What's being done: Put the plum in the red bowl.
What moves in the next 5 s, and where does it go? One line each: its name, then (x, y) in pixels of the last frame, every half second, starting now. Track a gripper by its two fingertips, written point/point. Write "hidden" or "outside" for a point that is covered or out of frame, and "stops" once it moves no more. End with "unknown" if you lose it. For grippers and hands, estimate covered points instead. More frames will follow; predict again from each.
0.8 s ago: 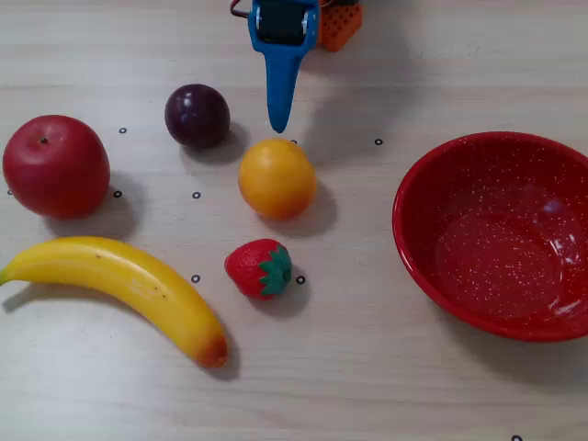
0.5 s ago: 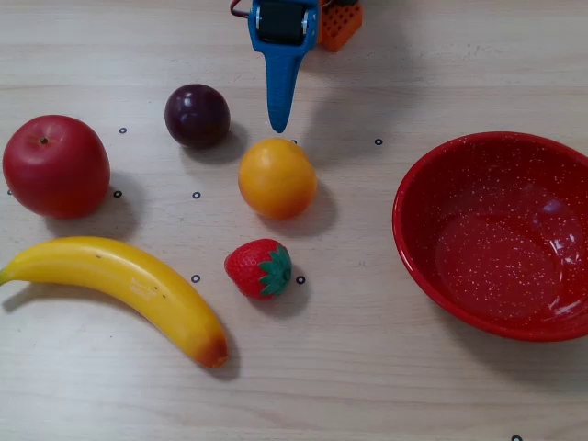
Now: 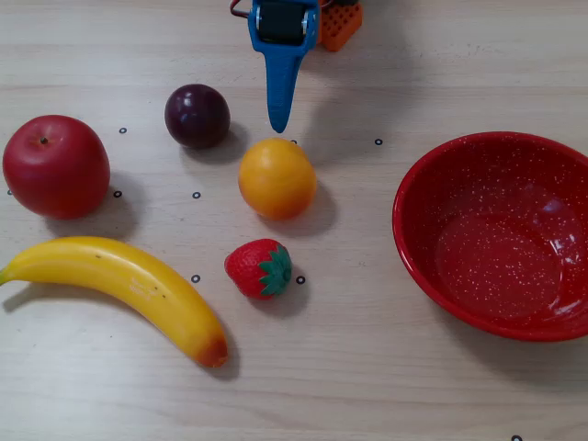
dark purple plum: (198, 117) (198, 117) (198, 117) (198, 117) (198, 117) (198, 117) (195, 114) (186, 113) (173, 118) stops
blue robot gripper: (278, 130)/(280, 122) (288, 130)/(289, 123) (243, 95)/(246, 88) (215, 97)/(217, 87) (201, 119)/(199, 101) (203, 132)/(195, 94) (211, 141)/(199, 94) (209, 143)/(198, 95) (200, 151)/(191, 94) (172, 150)/(187, 96) (159, 151)/(183, 96)

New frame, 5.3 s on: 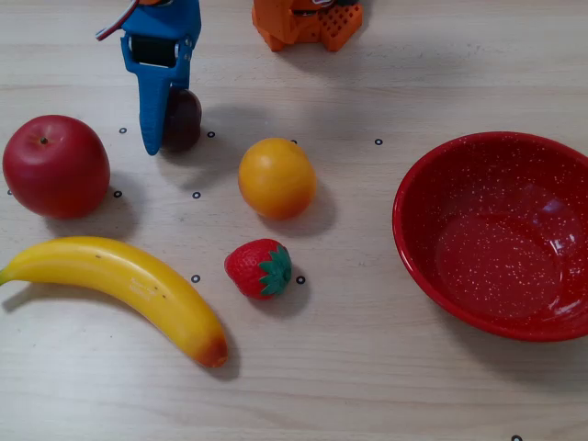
dark purple plum: (170, 120) (173, 119) (176, 118) (256, 65) (332, 37) (391, 114) (450, 191) (487, 237) stops
blue robot gripper: (152, 152)/(180, 96) (163, 150)/(179, 101) (166, 144)/(182, 99) (251, 86)/(259, 52) (334, 53)/(332, 26) (409, 120)/(390, 86) (484, 188)/(448, 147) (467, 173)/(434, 138) (311, 36)/(311, 28) (276, 66)/(278, 59) (288, 108)/(289, 100)

